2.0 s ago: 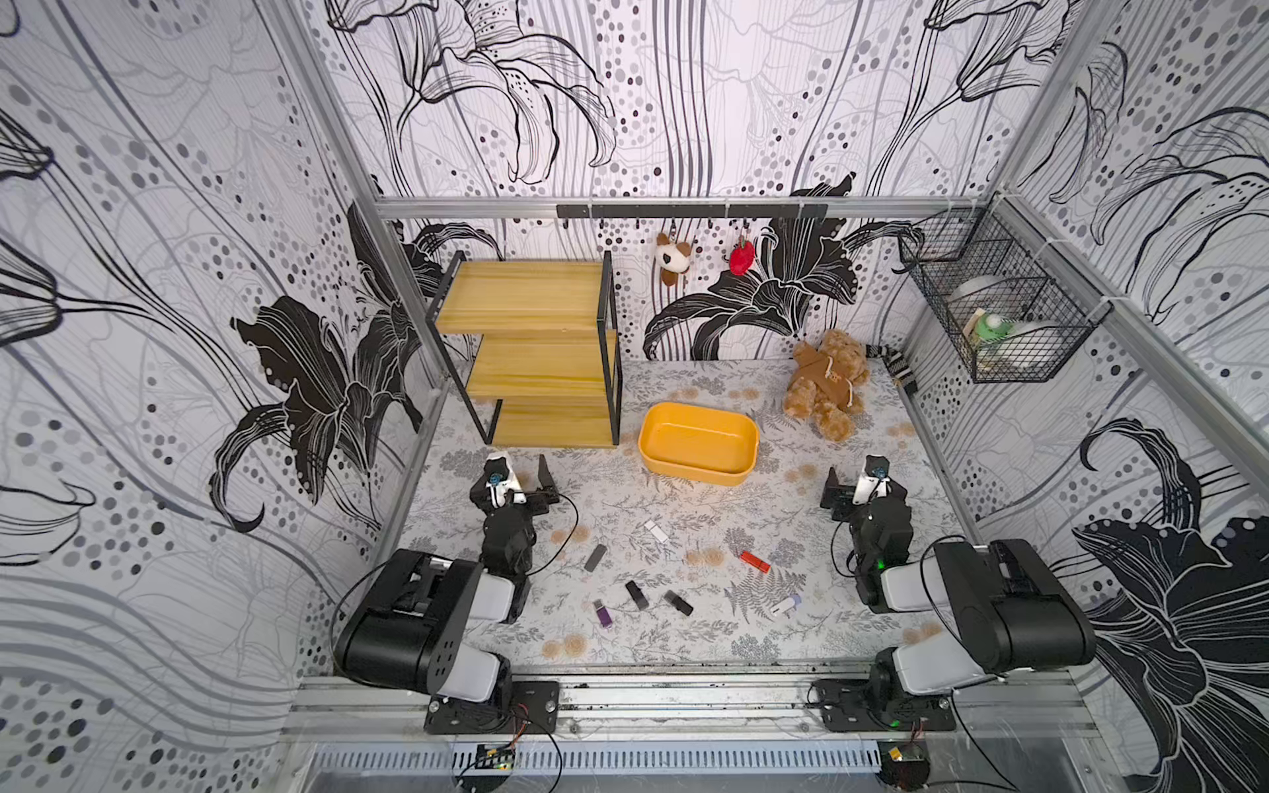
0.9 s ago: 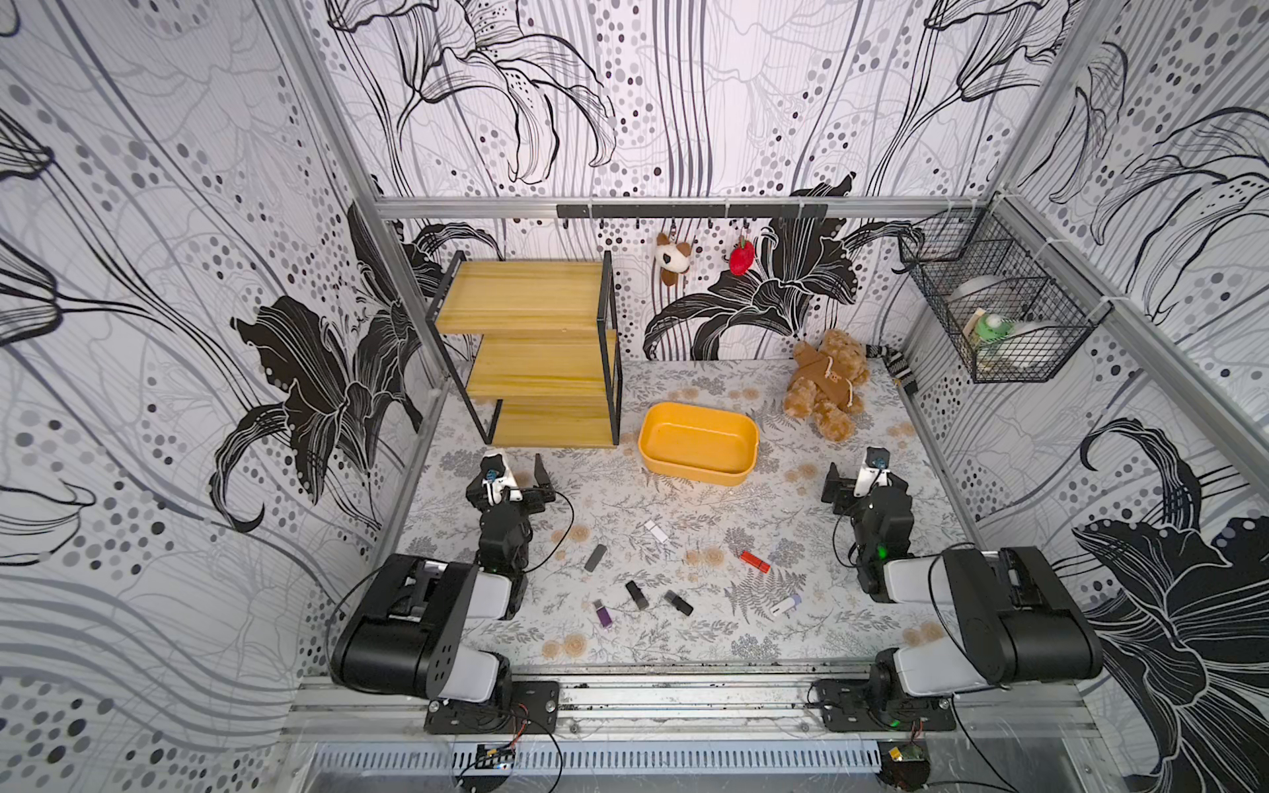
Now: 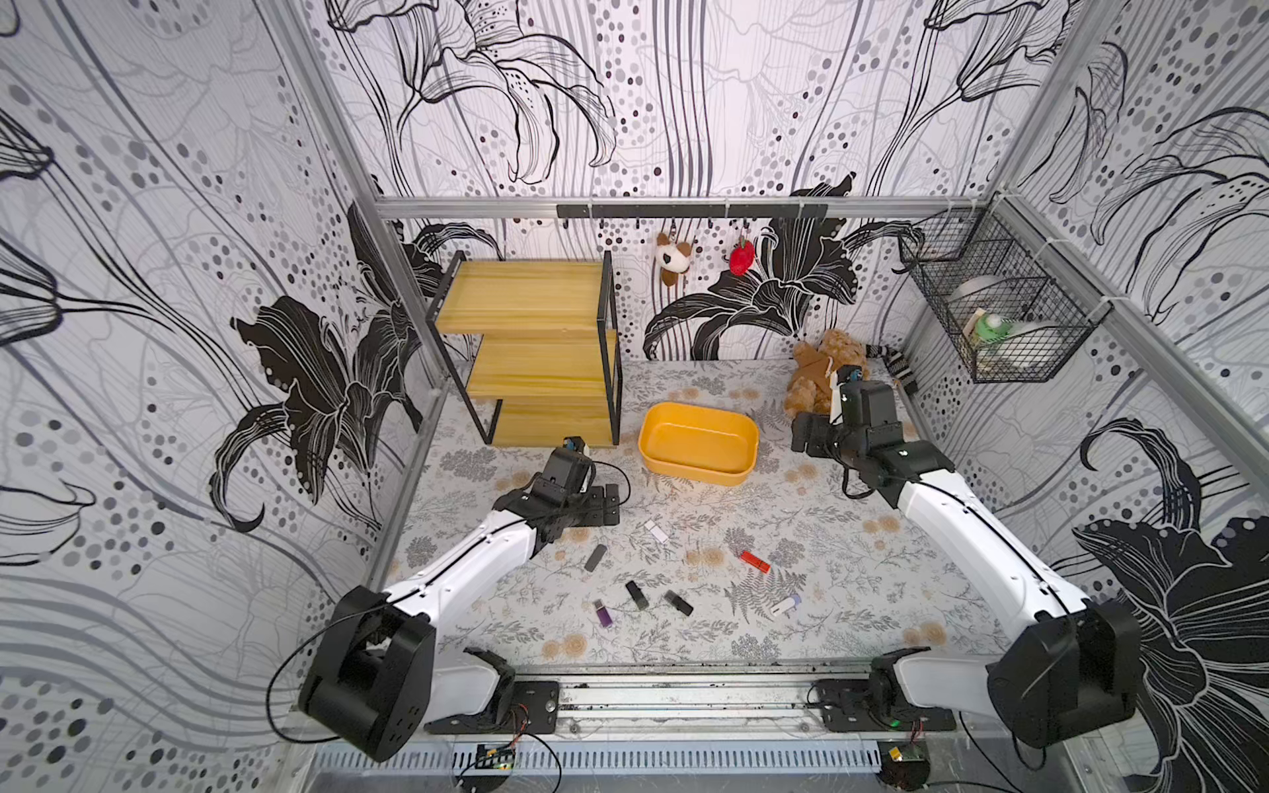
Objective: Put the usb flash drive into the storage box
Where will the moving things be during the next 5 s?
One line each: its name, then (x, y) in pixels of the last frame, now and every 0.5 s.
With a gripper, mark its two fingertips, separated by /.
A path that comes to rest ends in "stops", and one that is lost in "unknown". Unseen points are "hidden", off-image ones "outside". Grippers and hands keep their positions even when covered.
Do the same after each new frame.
robot's left gripper: (571, 502)/(617, 501) (572, 537)/(619, 541) (574, 550)/(616, 551) (580, 558)/(611, 558) (582, 558)/(606, 559) stops
robot's right gripper: (794, 424)/(843, 428) (780, 438)/(828, 441) (778, 443)/(825, 445) (777, 443)/(824, 445) (778, 455)/(825, 456) (769, 467)/(816, 469) (739, 528)/(785, 525) (736, 555)/(779, 554) (734, 562)/(769, 558) (735, 564)/(760, 559) (738, 567)/(758, 561)

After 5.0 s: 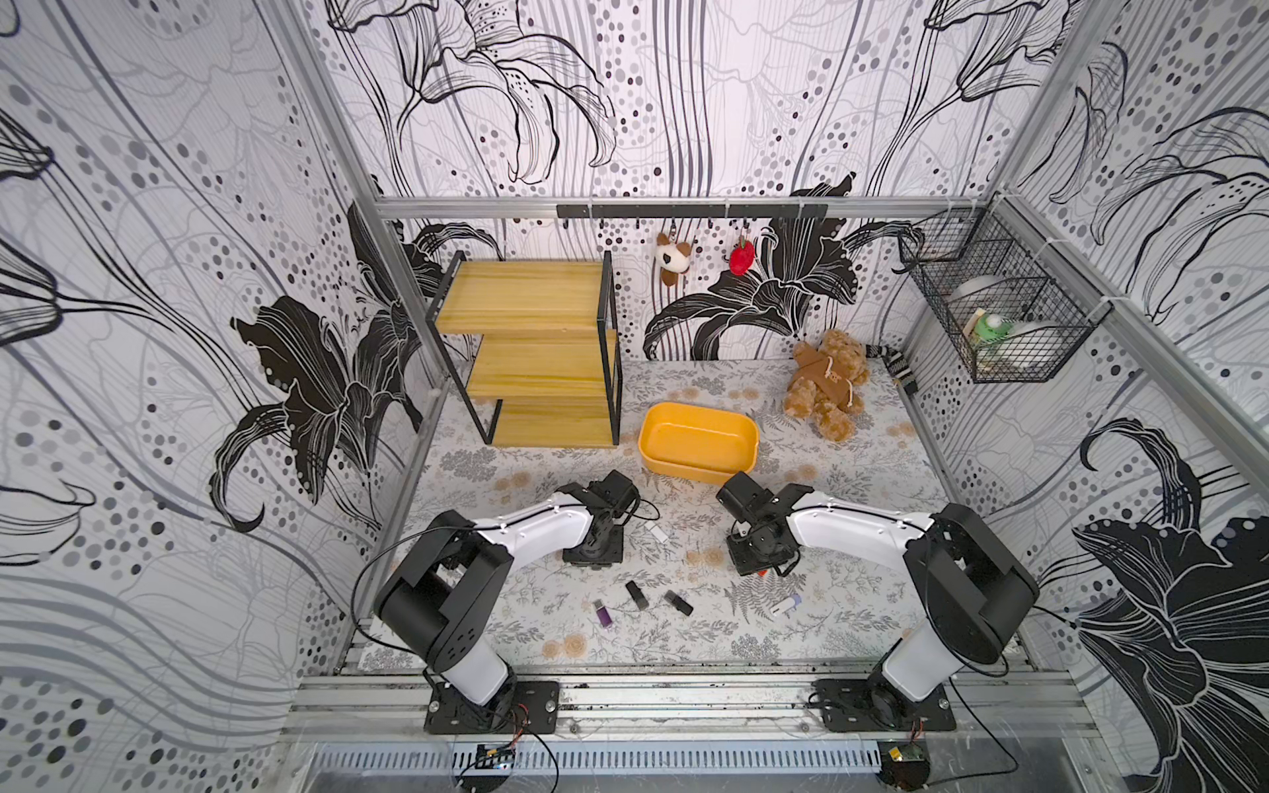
red usb flash drive: (757, 569) (749, 571) (752, 573) hidden (727, 448) stops
robot's left gripper: (592, 558)/(601, 558) (592, 557)/(601, 558) (591, 557)/(601, 557) (597, 528)/(606, 528) (604, 489)/(613, 490) (614, 467)/(624, 468) (629, 455)/(638, 456) (638, 442)/(646, 443) (675, 427)/(683, 428) (703, 439)/(710, 439) (667, 441)/(674, 441)
robot's right gripper: (738, 567)/(758, 561) (741, 566)/(750, 564) (744, 568)/(752, 566) (730, 473)/(739, 472) (725, 442)/(733, 441) (727, 444)/(735, 444) (727, 449)/(737, 447) (721, 433)/(744, 431) (786, 437)/(818, 445) (788, 477)/(821, 487) (786, 489)/(820, 498)

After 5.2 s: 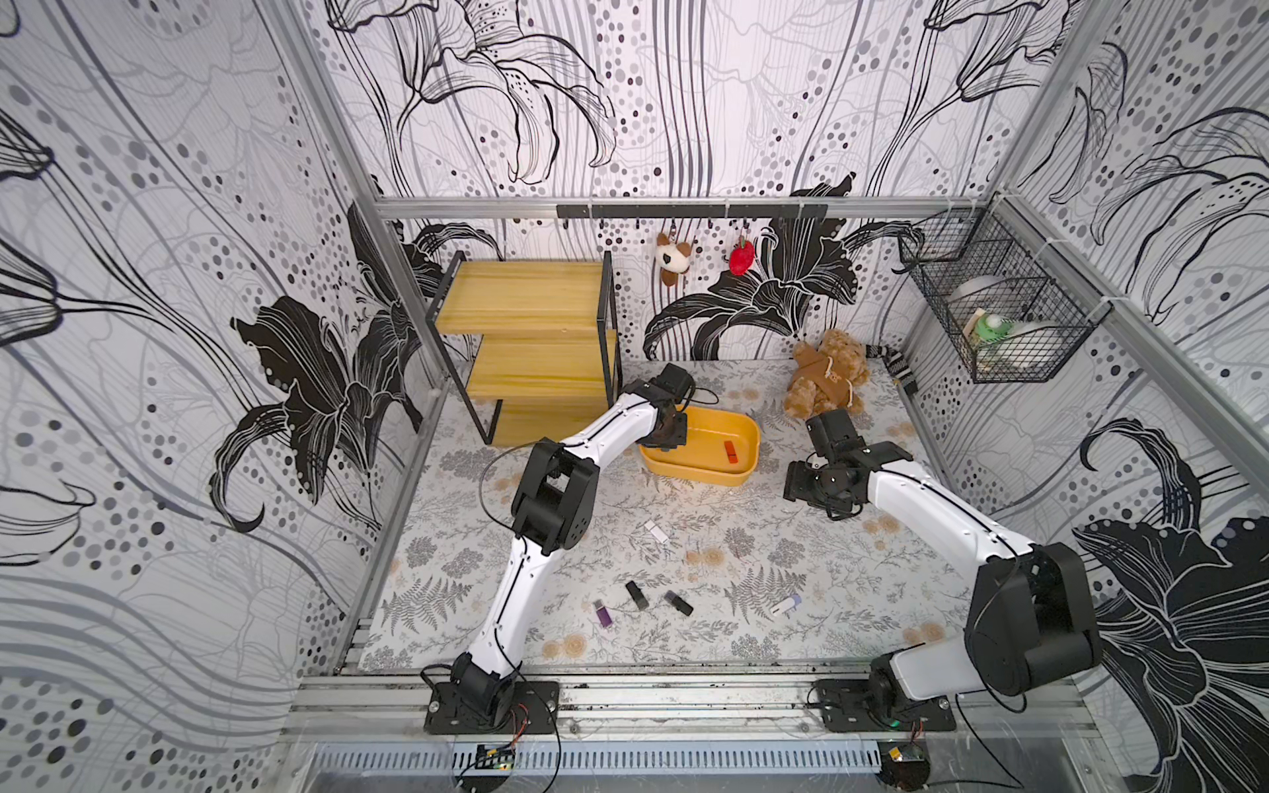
robot's left gripper: (657, 437)/(665, 438) (657, 444)/(664, 444) (657, 446)/(667, 447) (658, 438)/(674, 440) (642, 406)/(666, 407) (618, 474)/(644, 474) (614, 490)/(639, 490) (612, 509)/(637, 509) (622, 523)/(650, 523) (635, 532)/(663, 532) (640, 531)/(668, 531)
robot's right gripper: (786, 490)/(819, 500) (786, 495)/(820, 505) (786, 500)/(819, 510) (786, 502)/(820, 511) (767, 559)/(802, 567) (774, 596)/(811, 606) (772, 608)/(808, 615) (776, 609)/(802, 614) (780, 609)/(792, 611) stops

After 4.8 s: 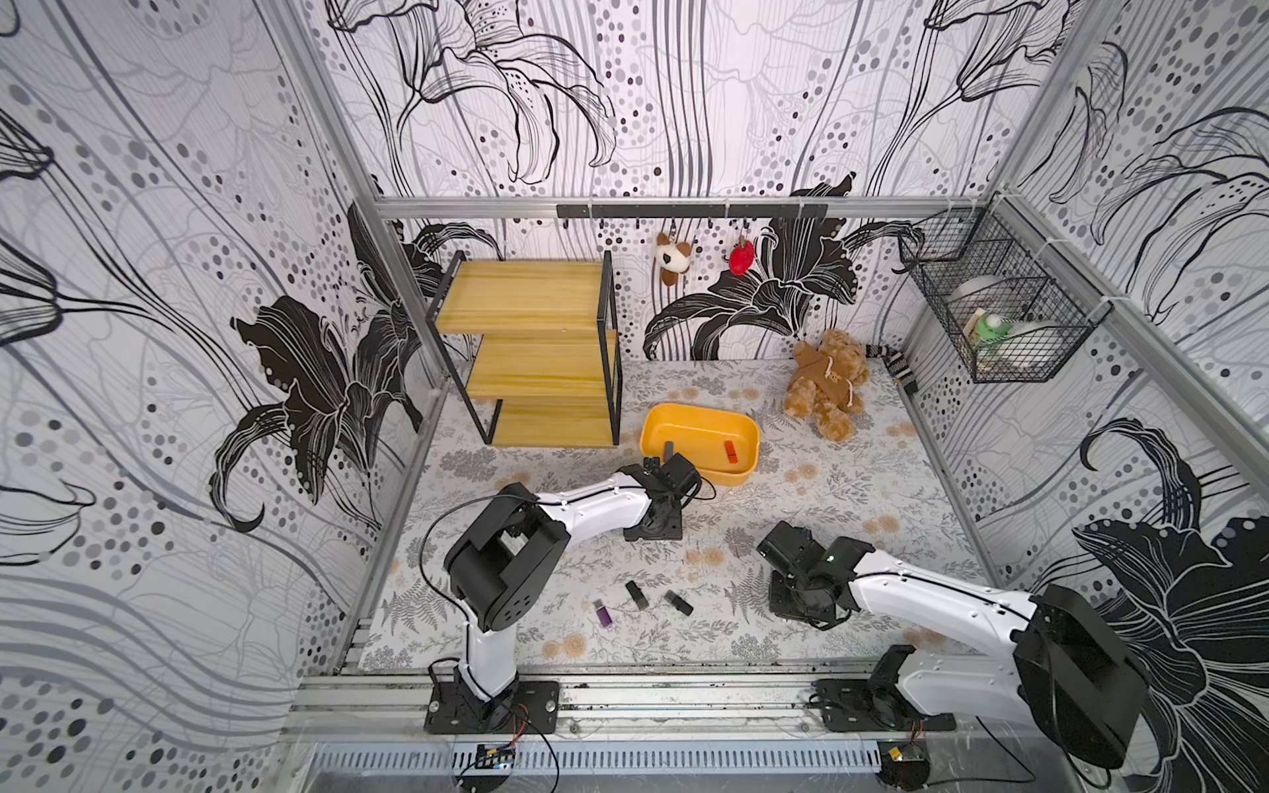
white usb flash drive: hidden hidden hidden hidden hidden (648, 456) (650, 457) (649, 460) (659, 449) (668, 437) (666, 442)
robot's left gripper: (640, 529)/(669, 529) (646, 532)/(662, 532) (650, 532)/(658, 532) (649, 511)/(658, 510) (640, 461)/(648, 460) (642, 446)/(651, 445) (642, 447)/(650, 446) (640, 452)/(649, 451) (648, 443)/(656, 442) (658, 428)/(666, 428) (655, 434)/(663, 433)
robot's right gripper: (780, 609)/(791, 611) (780, 609)/(791, 611) (779, 606)/(790, 608) (759, 523)/(770, 525) (724, 445)/(734, 446) (713, 438)/(721, 438) (712, 443)/(721, 442) (722, 444)/(730, 444) (718, 444)/(737, 443) (753, 403)/(776, 405) (784, 454)/(809, 457)

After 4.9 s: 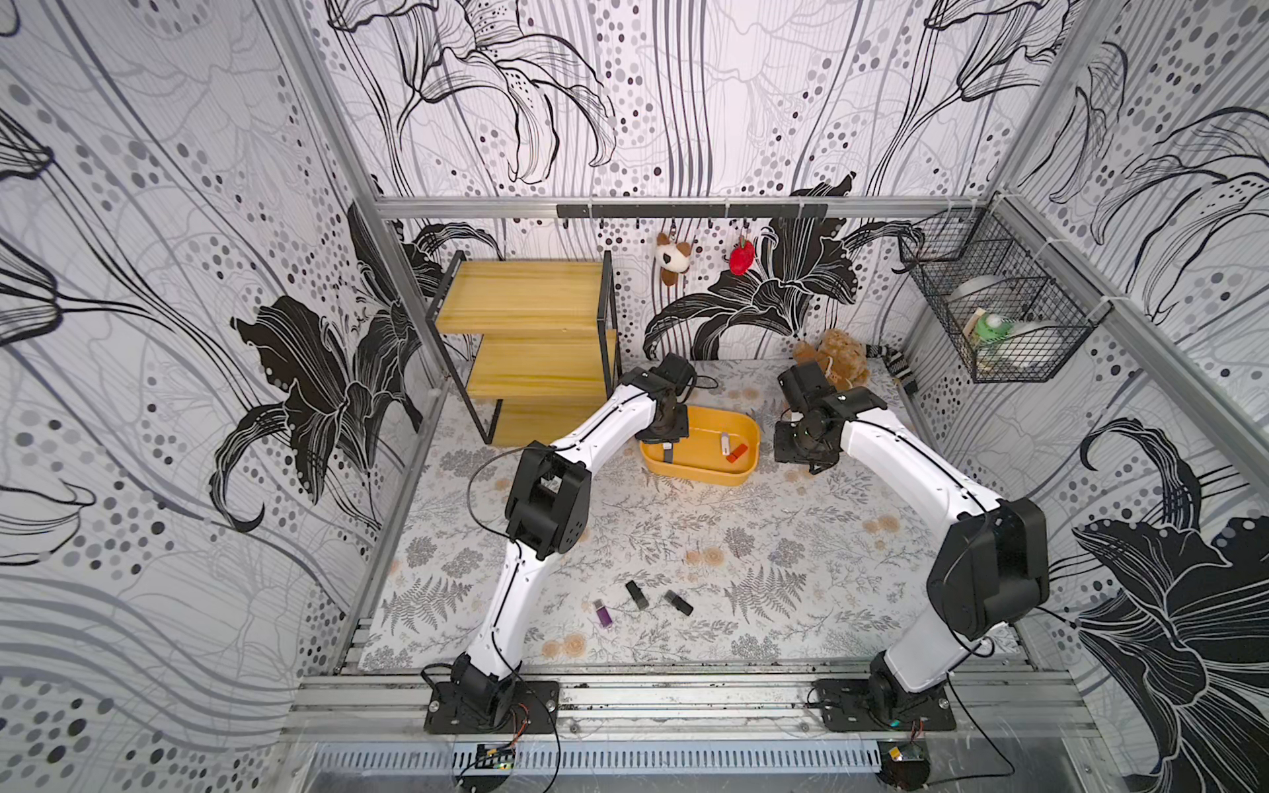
robot's left gripper: (657, 433)/(664, 433) (652, 436)/(659, 436) (649, 441)/(656, 441) (648, 445)/(656, 445) (647, 439)/(661, 439) (607, 432)/(634, 429) (569, 538)/(600, 530) (555, 557)/(587, 545) (555, 561)/(587, 549) (555, 570)/(588, 558) (570, 597)/(602, 587)
robot's right gripper: (781, 452)/(806, 454) (788, 462)/(813, 465) (790, 471)/(815, 474) (790, 472)/(814, 475) (789, 478)/(815, 481) (739, 541)/(768, 535) (685, 595)/(711, 580) (664, 607)/(689, 590) (667, 612)/(689, 597) (674, 608)/(682, 602) (685, 598)/(695, 593)

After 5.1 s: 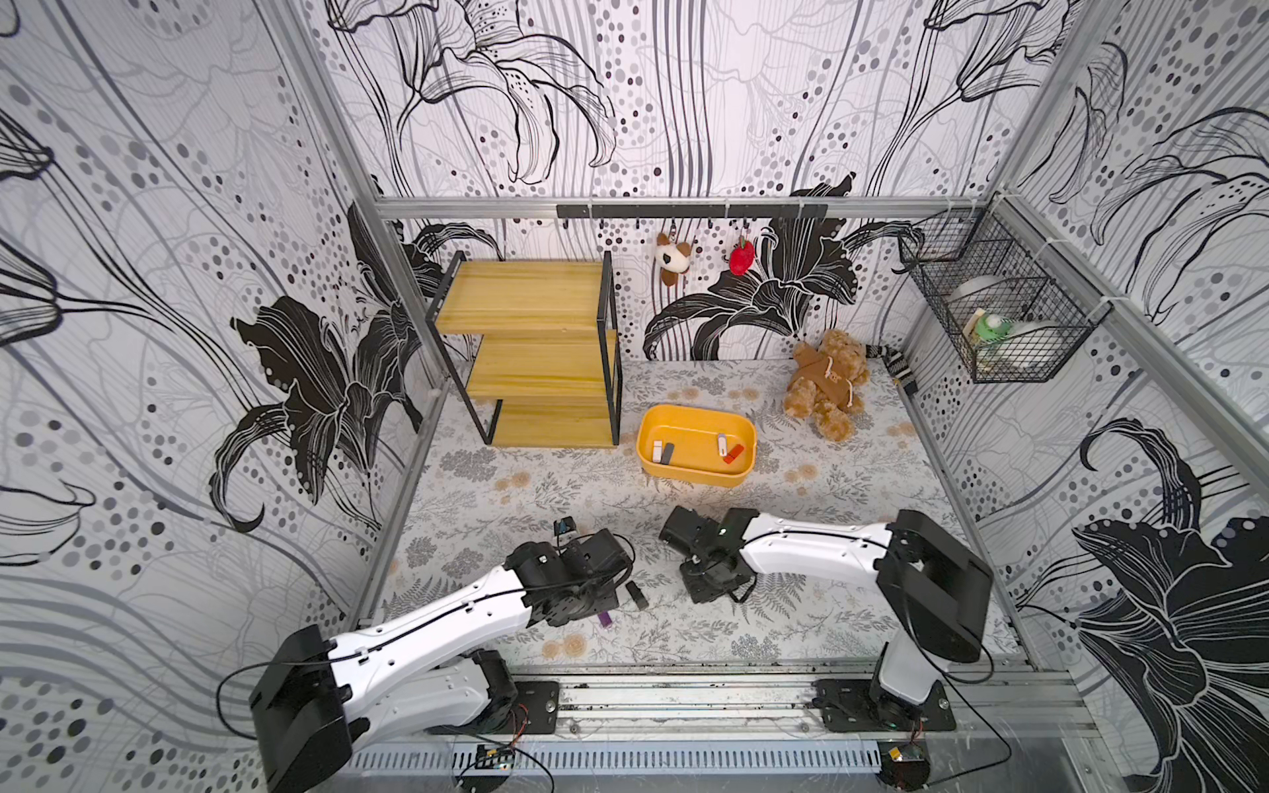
robot's left gripper: (575, 602)/(607, 592) (590, 613)/(619, 605) (593, 619)/(617, 613) (595, 621)/(610, 618) (599, 618)/(608, 616) (614, 523)/(623, 521) (633, 467)/(641, 465) (639, 462)/(648, 461) (639, 462)/(648, 461) (644, 455)/(653, 454) (673, 443)/(680, 443)
robot's right gripper: (701, 589)/(711, 585) (726, 580)/(736, 577) (731, 576)/(742, 573) (733, 574)/(744, 571) (732, 545)/(743, 542) (726, 442)/(736, 441) (708, 432)/(717, 431) (709, 438)/(718, 437) (707, 442)/(718, 440) (710, 432)/(728, 430) (770, 426)/(792, 428)

